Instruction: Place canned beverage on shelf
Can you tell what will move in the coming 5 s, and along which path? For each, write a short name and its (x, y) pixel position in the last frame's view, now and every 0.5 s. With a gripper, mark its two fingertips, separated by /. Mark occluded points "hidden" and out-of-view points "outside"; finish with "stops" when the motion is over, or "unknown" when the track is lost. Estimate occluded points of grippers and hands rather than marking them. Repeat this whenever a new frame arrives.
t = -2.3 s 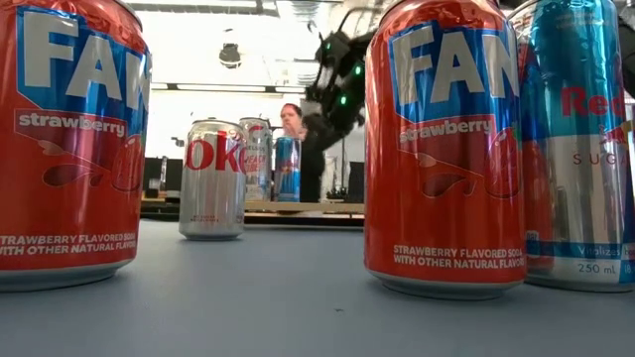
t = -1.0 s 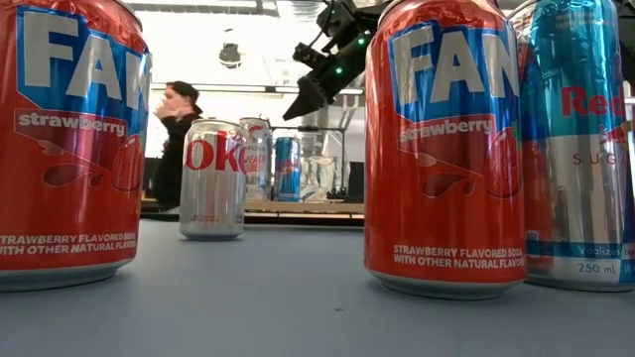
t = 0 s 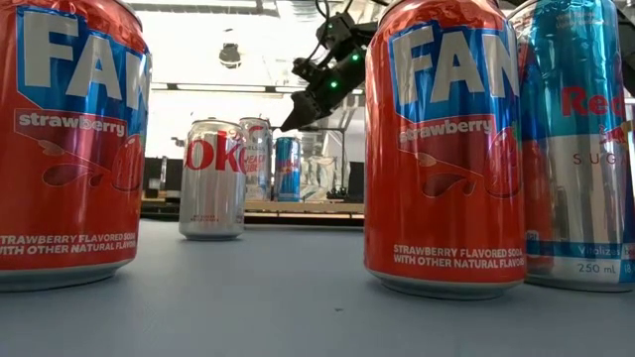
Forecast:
robot's right gripper: (283, 127)/(294, 124) (282, 126)/(296, 125) (281, 135)/(294, 134) (280, 120)/(293, 119) (276, 128)/(288, 129) (277, 140)/(290, 140) (282, 144)/(292, 144) (290, 148)/(297, 148) (292, 151)/(297, 150) (295, 148)/(299, 147) (292, 142)/(296, 143)

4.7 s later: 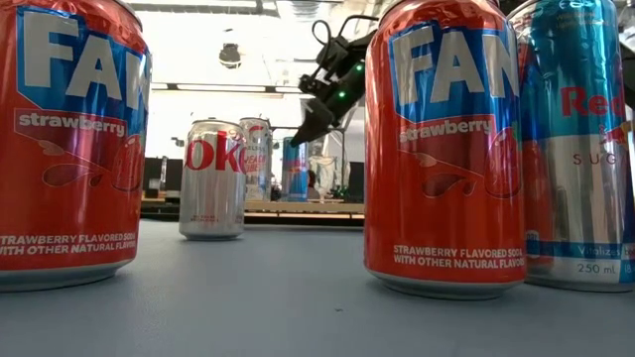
robot's right gripper: (294, 144)/(299, 144) (292, 141)/(296, 142) (290, 140)/(294, 141) (290, 139)/(294, 141) (290, 139)/(294, 140) (289, 136)/(293, 138) (285, 146)/(290, 147) (288, 147)/(293, 148) (287, 147)/(294, 147) (289, 147)/(297, 147) (284, 129)/(292, 129)

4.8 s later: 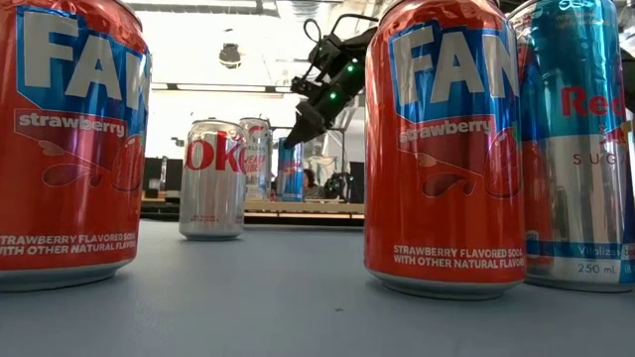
robot's right gripper: (286, 143)/(294, 142) (307, 97)/(311, 100) (374, 2)/(376, 21) outside outside outside outside outside outside stops

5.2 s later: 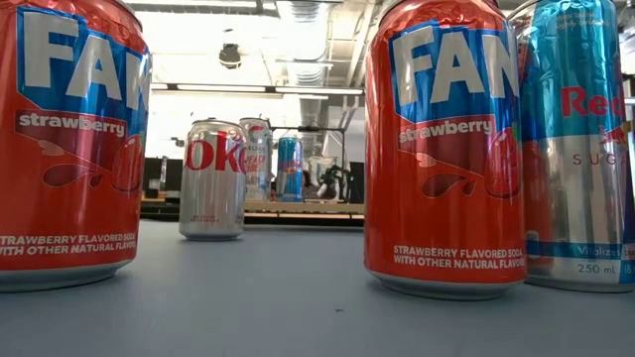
red strawberry Fanta can: (60, 137) (60, 137) (60, 137) (60, 137) (60, 137) (60, 137) (60, 137) (61, 137) (67, 137) (79, 137) (111, 139)

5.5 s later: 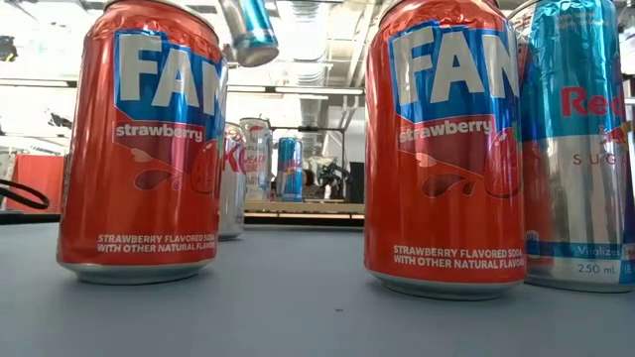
blue and silver Red Bull can: (245, 19) (264, 66) (283, 112) (289, 148) (288, 166) stops
robot's left gripper: outside (290, 55)/(287, 46) (289, 105)/(283, 98) (296, 135)/(290, 133) (295, 139)/(289, 137) (295, 139)/(292, 136) (294, 139)/(292, 135) (294, 139)/(291, 135) (297, 125)/(294, 122) (285, 101)/(279, 87) outside
robot's right gripper: outside outside (433, 5)/(432, 15) (450, 35)/(449, 44) (451, 32)/(449, 43) (451, 32)/(450, 43) (451, 33)/(450, 44) (452, 33)/(451, 44) (452, 33)/(451, 44) (426, 43)/(429, 53) (328, 91)/(338, 102)

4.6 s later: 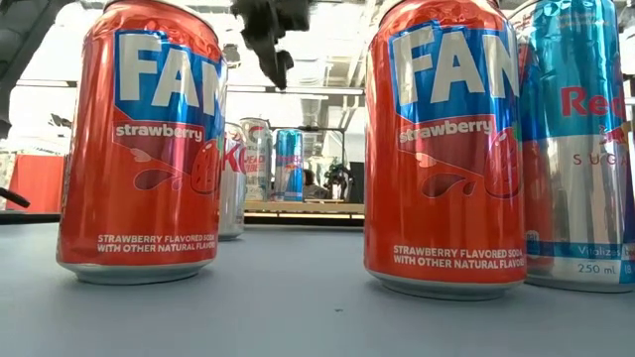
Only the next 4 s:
robot's left gripper: (281, 82)/(273, 62) outside outside outside outside outside outside outside outside
robot's right gripper: (407, 51)/(411, 62) (312, 109)/(323, 119) (272, 144)/(287, 151) (280, 157)/(293, 162) (281, 154)/(294, 160) (322, 87)/(328, 103) outside/(442, 30) (531, 10)/(519, 45) (548, 69)/(525, 78)

